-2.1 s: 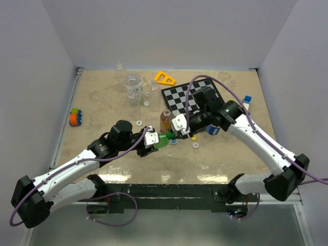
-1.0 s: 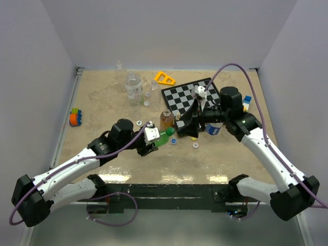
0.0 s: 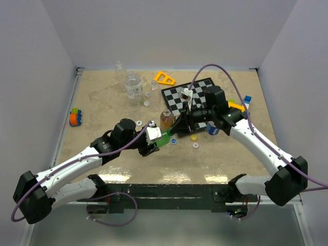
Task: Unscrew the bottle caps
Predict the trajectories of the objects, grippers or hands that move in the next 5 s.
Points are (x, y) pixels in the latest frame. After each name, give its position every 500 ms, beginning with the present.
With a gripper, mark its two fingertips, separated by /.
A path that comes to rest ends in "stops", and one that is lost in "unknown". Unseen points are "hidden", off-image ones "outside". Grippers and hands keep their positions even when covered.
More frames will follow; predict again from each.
green bottle cap: (170, 131) (170, 134) (170, 133) (171, 133) (171, 133) (172, 134) (173, 135) stops
robot's right gripper: (170, 131)/(171, 128) (171, 135)/(170, 130) (174, 138)/(172, 131) (180, 139)/(180, 120) (174, 141)/(174, 128) (172, 137)/(172, 133) (175, 139)/(174, 134) (177, 137)/(175, 131) (178, 140)/(176, 135) (179, 141)/(177, 135) (187, 145)/(182, 129)

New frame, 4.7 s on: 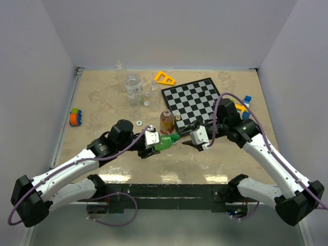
robot's right gripper: (182, 143)/(179, 132) (190, 147)/(185, 129) (186, 138)/(186, 118) (178, 137)/(180, 125) (174, 135)/(174, 130) (177, 137)/(176, 131) (180, 137)/(177, 132) (184, 142)/(179, 129) (193, 145)/(189, 122) (190, 147)/(187, 124) (187, 144)/(186, 123)

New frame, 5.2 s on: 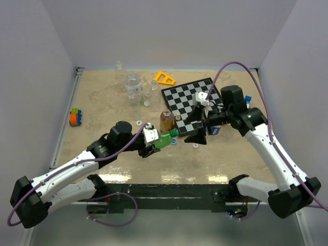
robot's right gripper: (185, 140)/(184, 122) (178, 136)/(179, 125) (173, 136)/(173, 129) (173, 134)/(173, 131) (177, 136)/(175, 131) (178, 136)/(175, 132) (180, 136)/(176, 132) (194, 141)/(189, 129) (186, 137)/(184, 115) (176, 135)/(177, 124) (173, 135)/(174, 126)

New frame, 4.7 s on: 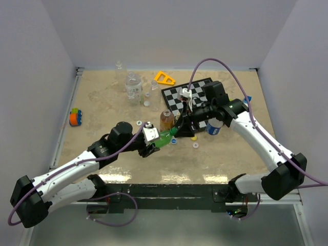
green plastic bottle: (160, 140) (160, 140) (160, 140) (160, 141) (161, 142) (164, 145) (168, 149) (164, 149) (160, 145) (158, 141) (158, 139)
green bottle cap: (174, 131) (174, 131) (174, 131) (174, 132) (175, 135) (179, 139) (183, 145) (179, 142) (173, 137) (170, 131) (170, 130)
robot's left gripper: (156, 138)/(159, 148) (156, 138)/(159, 148) (156, 138)/(159, 148) (156, 138)/(159, 148) (159, 138)/(161, 150) (163, 145)/(164, 157) (167, 147)/(166, 158) (161, 147)/(161, 158) (157, 142)/(159, 153) (155, 138)/(159, 149) (155, 138)/(159, 149)
robot's right gripper: (175, 135)/(175, 125) (173, 135)/(174, 126) (173, 136)/(174, 128) (173, 135)/(174, 130) (178, 136)/(175, 130) (181, 142)/(178, 137) (186, 146)/(182, 142) (191, 146)/(186, 129) (192, 144)/(191, 122) (185, 136)/(186, 119) (185, 136)/(185, 119)

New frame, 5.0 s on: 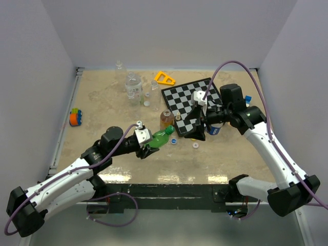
green plastic bottle: (158, 139) (158, 140) (158, 141) (158, 141) (158, 141) (158, 141) (158, 141) (158, 141) (158, 142) (159, 145) (162, 153)
green bottle cap: (170, 130) (170, 130) (170, 131) (170, 131) (170, 131) (170, 131) (170, 131) (170, 131) (177, 130) (176, 125) (181, 127)
robot's left gripper: (155, 138)/(159, 148) (155, 139)/(159, 149) (155, 139)/(159, 149) (155, 139)/(159, 149) (155, 139)/(159, 149) (155, 139)/(159, 149) (155, 139)/(159, 149) (155, 139)/(159, 149) (155, 140)/(159, 151) (156, 141)/(159, 152) (161, 153)/(160, 164)
robot's right gripper: (185, 136)/(185, 119) (185, 136)/(186, 120) (184, 135)/(186, 119) (183, 134)/(185, 119) (182, 134)/(184, 119) (179, 136)/(180, 122) (171, 136)/(171, 123) (169, 133)/(169, 128) (176, 134)/(174, 128) (176, 126)/(173, 121) (182, 128)/(178, 124)

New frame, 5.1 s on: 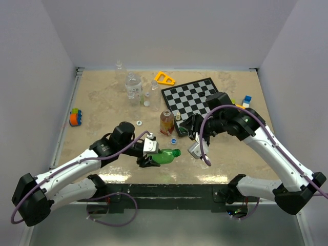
green plastic bottle: (163, 156) (162, 156) (161, 153) (155, 150) (152, 146) stops
green bottle cap: (183, 128) (188, 136) (187, 143) hidden hidden hidden hidden hidden hidden hidden hidden
robot's left gripper: (161, 153)/(160, 164) (160, 153)/(159, 164) (159, 151)/(158, 162) (153, 146)/(154, 158) (151, 141)/(153, 153) stops
robot's right gripper: (184, 130)/(180, 126) (189, 138)/(185, 134) (188, 143)/(184, 140) (186, 144)/(185, 138) (187, 144)/(187, 138) (188, 144)/(188, 139) (189, 146)/(189, 138) (189, 147)/(188, 138) (190, 149)/(189, 140) stops

